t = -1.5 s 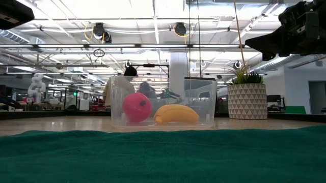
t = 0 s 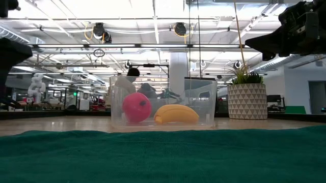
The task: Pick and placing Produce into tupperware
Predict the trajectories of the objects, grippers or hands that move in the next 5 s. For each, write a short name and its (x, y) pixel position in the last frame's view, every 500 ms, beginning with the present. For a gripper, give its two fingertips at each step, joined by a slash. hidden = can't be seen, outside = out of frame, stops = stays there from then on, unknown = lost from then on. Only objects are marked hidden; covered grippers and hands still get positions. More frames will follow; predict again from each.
purple toy grapes: hidden hidden hidden hidden hidden (11, 49) (32, 14) (49, 0) hidden hidden (88, 0)
robot's left gripper: outside (2, 126)/outside outside outside outside (25, 81)/outside (58, 19)/(18, 5) (75, 1)/outside outside outside (101, 0)/outside

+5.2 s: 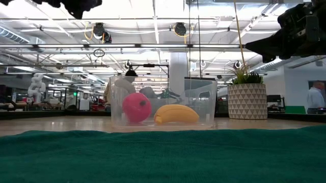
purple toy grapes: (88, 0) (81, 3) (74, 7) (64, 11) (58, 13) (71, 16) (84, 14) (102, 17) (122, 29) (138, 34) (151, 26)
robot's left gripper: (101, 0)/outside (89, 2)/outside (87, 10)/outside (77, 12)/(60, 2) (71, 13)/(49, 2) (83, 21)/(70, 10) (96, 19)/(85, 7) (114, 20)/(103, 7) (134, 36)/(124, 23) (148, 43)/(139, 31) (159, 37)/(150, 24)

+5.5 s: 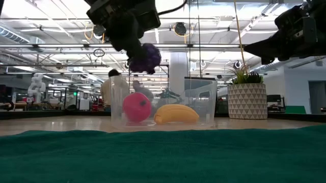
purple toy grapes: (145, 58) (151, 52) (149, 49) (148, 52) (153, 59) (161, 72) (165, 78) (167, 82) (166, 93) (169, 95) (172, 97)
robot's left gripper: (154, 70)/(145, 58) (160, 64)/(153, 48) (155, 66)/(145, 52) (150, 69)/(137, 57) (163, 67)/(157, 51) (166, 85)/(162, 76) (172, 85)/(171, 76) (174, 95)/(172, 86) (171, 105)/(169, 98) (173, 107)/(171, 101) (176, 107)/(176, 101)

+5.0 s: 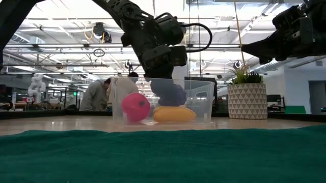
purple toy grapes: (172, 97) (170, 101) (171, 102) (172, 106) (173, 107) stops
robot's left gripper: (176, 107)/(176, 101) (173, 110)/(174, 106) (174, 110)/(174, 106) (175, 110)/(174, 104) (176, 110)/(174, 104) (180, 94)/(177, 87) (178, 87)/(174, 86) (168, 40)/(167, 39) outside outside outside
robot's right gripper: (242, 51)/(242, 51) (242, 51)/(242, 51) (242, 50)/(242, 50) (242, 50)/(242, 50) (242, 50)/(242, 50) (242, 50)/(242, 50) (242, 50)/(242, 50) (242, 49)/(242, 49) (242, 47)/(242, 47) (242, 46)/(242, 46) (242, 43)/(242, 43)

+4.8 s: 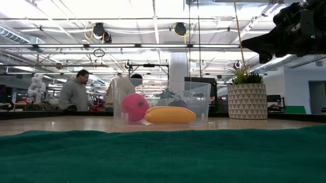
robot's left gripper: outside outside (102, 2)/(102, 2) (92, 9)/(92, 9) (90, 29)/(90, 29) (84, 26)/(84, 26) (79, 23)/(79, 23) (80, 30)/(80, 30) (79, 21)/(79, 21) (81, 30)/(81, 30) (81, 30)/(80, 30)
robot's right gripper: (242, 45)/(242, 45) (244, 40)/(244, 40) (245, 39)/(245, 39) (245, 39)/(245, 39) (245, 39)/(245, 39) (245, 39)/(245, 39) (246, 36)/(246, 36) stops

